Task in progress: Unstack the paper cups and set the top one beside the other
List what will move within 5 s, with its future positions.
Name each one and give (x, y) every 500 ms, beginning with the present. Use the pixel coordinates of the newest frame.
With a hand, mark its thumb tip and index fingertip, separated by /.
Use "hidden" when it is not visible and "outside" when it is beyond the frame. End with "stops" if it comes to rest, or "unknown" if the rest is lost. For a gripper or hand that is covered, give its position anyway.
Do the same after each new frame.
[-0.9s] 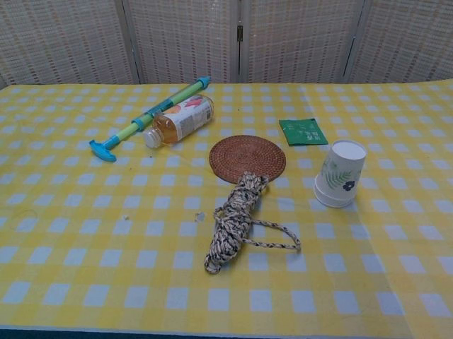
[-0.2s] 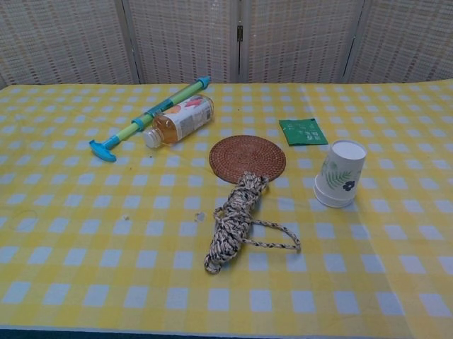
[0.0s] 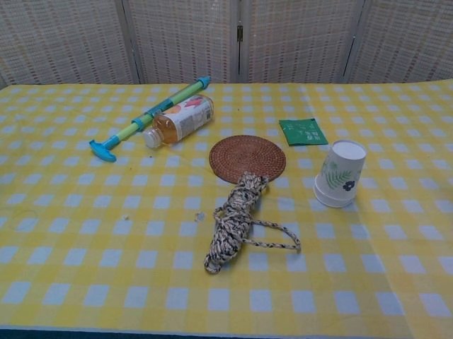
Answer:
paper cup with fern print: (341, 170) (341, 170) (341, 170) (341, 170) (341, 170) (343, 159) (364, 127) (405, 124) (396, 164) (387, 169) (385, 174)
five-fingered robot hand: outside (403, 156)/(358, 101) (363, 168)/(323, 129) (359, 170)/(326, 141) (355, 166)/(328, 145) (357, 154)/(332, 135) (384, 120)/(356, 98) (427, 117)/(398, 95) (413, 158)/(388, 138) (403, 164)/(379, 145) (402, 168)/(375, 143)

